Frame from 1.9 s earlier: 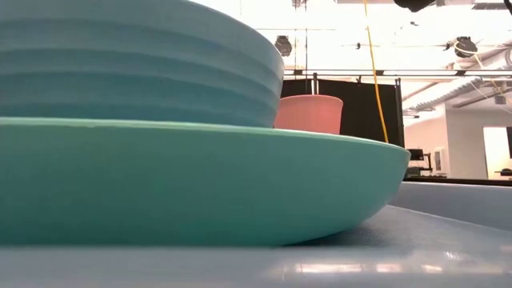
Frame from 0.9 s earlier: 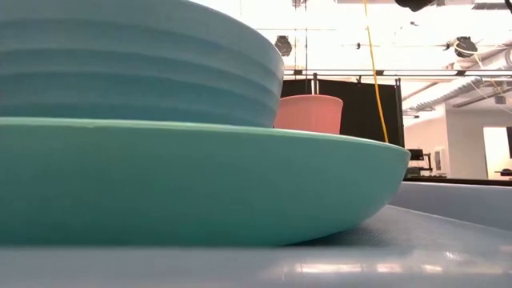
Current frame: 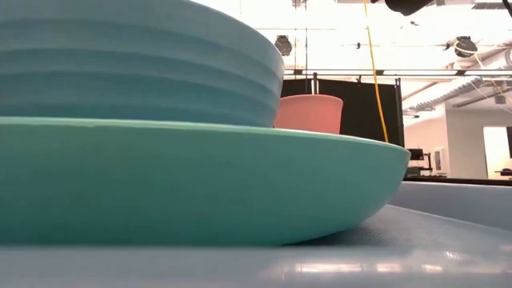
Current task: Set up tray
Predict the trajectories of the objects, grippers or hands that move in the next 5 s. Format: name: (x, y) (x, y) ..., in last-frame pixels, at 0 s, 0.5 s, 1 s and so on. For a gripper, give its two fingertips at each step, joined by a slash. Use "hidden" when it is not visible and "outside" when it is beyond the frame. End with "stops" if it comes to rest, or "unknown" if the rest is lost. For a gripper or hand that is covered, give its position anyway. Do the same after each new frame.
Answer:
black robot gripper: outside outside (144, 16)/(152, 21) (133, 42)/(141, 46) (128, 52)/(136, 56) (132, 62)/(140, 66) (132, 68)/(140, 72) (132, 72)/(140, 76) (132, 76)/(140, 80) (134, 80)/(142, 84) (136, 87)/(144, 91)

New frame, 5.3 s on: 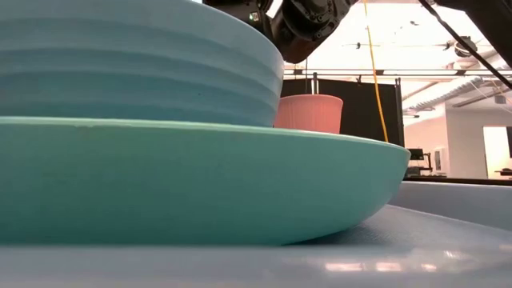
black robot gripper: (138, 92)/(146, 96) (142, 105)/(150, 109) (145, 116)/(153, 120) (149, 129)/(157, 133) (151, 133)/(159, 137) (152, 135)/(160, 139) (153, 137)/(161, 141) (154, 141)/(162, 145) (155, 144)/(163, 148) (151, 146)/(168, 152) (148, 146)/(171, 154)

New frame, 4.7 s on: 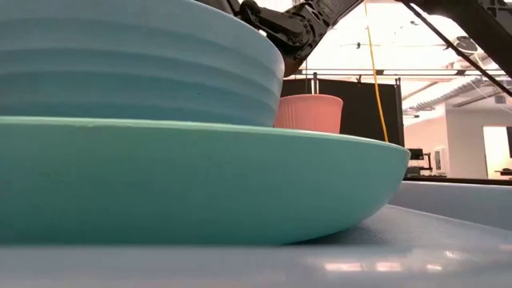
black robot gripper: (148, 146)/(171, 154) (148, 146)/(171, 154) (142, 114)/(165, 123) outside outside outside outside (378, 22)/(378, 26) (387, 35)/(387, 39) (389, 45)/(390, 49) (396, 58)/(396, 63)

